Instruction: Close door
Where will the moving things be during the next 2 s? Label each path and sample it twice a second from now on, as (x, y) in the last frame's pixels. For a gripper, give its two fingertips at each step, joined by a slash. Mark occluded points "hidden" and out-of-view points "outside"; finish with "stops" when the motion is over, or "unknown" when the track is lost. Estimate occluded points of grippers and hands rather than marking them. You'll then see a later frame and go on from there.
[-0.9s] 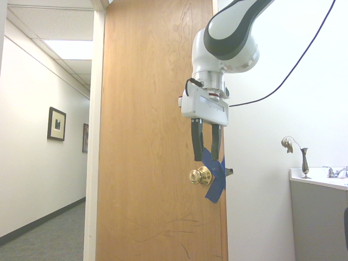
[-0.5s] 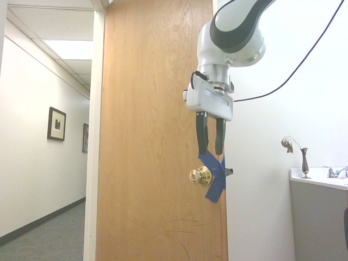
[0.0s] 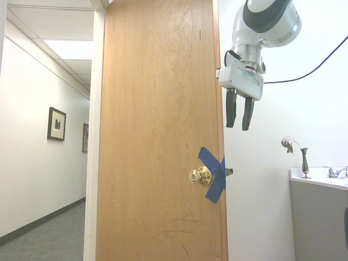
wooden door with brass knob: (162, 133) (155, 133) (148, 133) (125, 133) (54, 132)
robot gripper: (229, 127)/(245, 130) (208, 133)/(228, 139) (187, 138)/(210, 147) (157, 143)/(185, 154) (107, 143)/(139, 151)

